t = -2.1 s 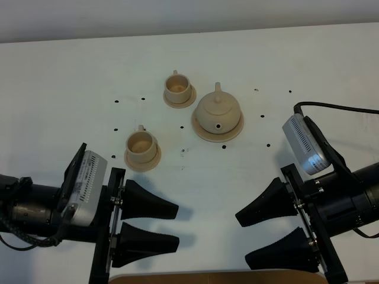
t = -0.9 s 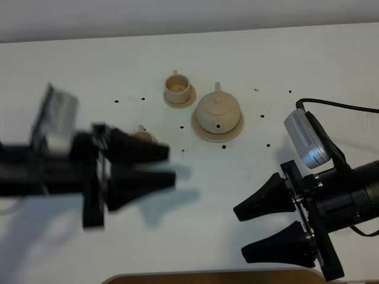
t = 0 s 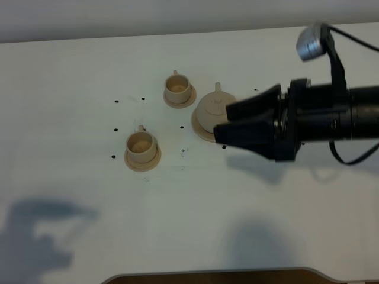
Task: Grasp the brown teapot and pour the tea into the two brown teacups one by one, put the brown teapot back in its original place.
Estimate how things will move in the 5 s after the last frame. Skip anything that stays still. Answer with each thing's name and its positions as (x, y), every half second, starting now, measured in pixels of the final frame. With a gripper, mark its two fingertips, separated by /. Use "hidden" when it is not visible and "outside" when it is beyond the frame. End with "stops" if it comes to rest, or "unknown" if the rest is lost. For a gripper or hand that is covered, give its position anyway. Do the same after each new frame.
brown teapot: (218, 111) (218, 111) (218, 111) (218, 111) (218, 111) (218, 111) (218, 111) (219, 109) (220, 107) (222, 108) (227, 109)
large round brown saucer: (217, 121) (217, 121) (217, 121) (217, 121) (217, 121) (217, 121) (218, 120) (219, 118) (220, 116) (221, 116) (225, 116)
right gripper: (227, 112)/(215, 134) (220, 46)/(205, 67) (215, 50)/(205, 63) (207, 58)/(198, 68) (212, 64)/(194, 75) (234, 67)/(205, 74) (243, 78)/(215, 86) (251, 79)/(223, 87) (257, 78)/(229, 87) (263, 79)/(235, 88) (273, 87)/(246, 96)

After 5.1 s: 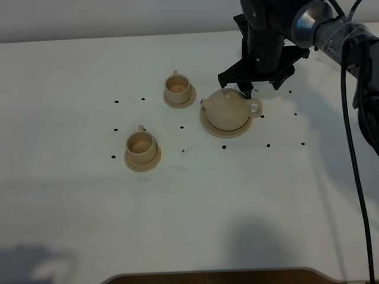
right gripper: (276, 89)/(248, 98) (277, 98)/(250, 107) (281, 93)/(257, 106) (281, 92)/(260, 107) (270, 100)/(254, 113) (260, 107)/(248, 118) (257, 114)/(248, 125) (255, 117)/(248, 126) (254, 119)/(248, 126) (252, 120)/(250, 122) (250, 115)/(248, 118)

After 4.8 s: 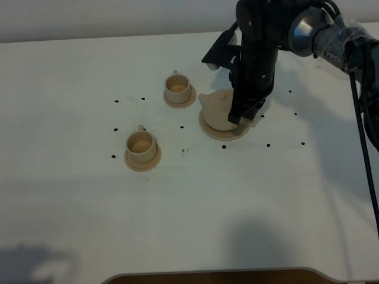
brown teapot: (224, 110) (223, 107) (223, 103) (218, 87) (213, 78) (210, 75) (209, 73) (208, 73) (207, 69) (205, 66) hidden
right gripper: (252, 117)/(249, 120) (248, 111)/(246, 114) (249, 107)/(246, 110) (245, 90)/(243, 93) (241, 80)/(239, 82) (237, 76)/(235, 79) (236, 73)/(234, 76) (234, 72)/(233, 75) (232, 67)/(232, 70) (228, 61)/(229, 64) (224, 56)/(225, 59)

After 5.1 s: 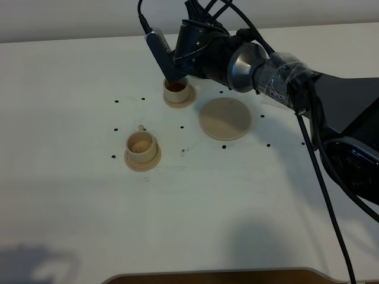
brown teapot: hidden hidden hidden (200, 60) (201, 62) (203, 62) (206, 69) (209, 80) (208, 79) (201, 76) (191, 97)
right gripper: (223, 56)/(224, 58) (221, 54)/(223, 56) (220, 53)/(221, 55) (221, 55)/(223, 57) (226, 59)/(226, 62) (229, 63)/(229, 65) (232, 74)/(230, 77) (234, 87)/(232, 90) (234, 86)/(232, 89) (230, 84)/(228, 87) (219, 100)/(218, 104)

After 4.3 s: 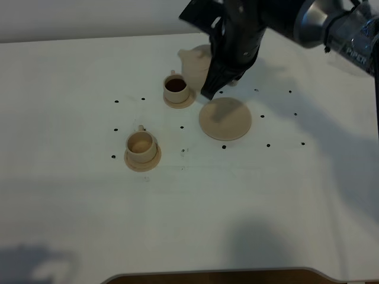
brown teapot: (205, 69) (195, 90) (185, 111) (177, 128) hidden (165, 117) (162, 113) (158, 111) (155, 108) stops
right gripper: (234, 78)/(232, 80) (223, 94)/(221, 98) (212, 111)/(211, 115) (202, 123)/(202, 127) (196, 115)/(197, 118) (187, 109)/(189, 112) (181, 103)/(183, 105) (176, 99)/(179, 101) (172, 96)/(174, 98) stops

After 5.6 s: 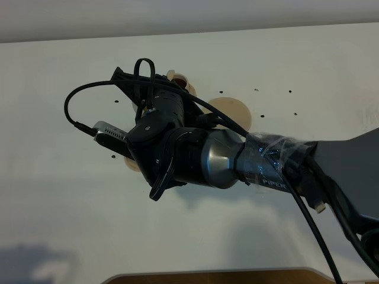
brown teapot: (155, 106) (155, 108) (158, 111) (171, 118) hidden (166, 156) (166, 152) (187, 125) (218, 105) (224, 107) (225, 112)
right gripper: (168, 92)/(171, 93) (169, 94)/(172, 95) (175, 99)/(177, 101) (194, 114)/(196, 117) (203, 135)/(202, 138) (197, 162)/(195, 166) (196, 162)/(194, 165) (215, 136)/(213, 139) (243, 117)/(240, 120) (247, 119)/(245, 122) (248, 124)/(245, 127)

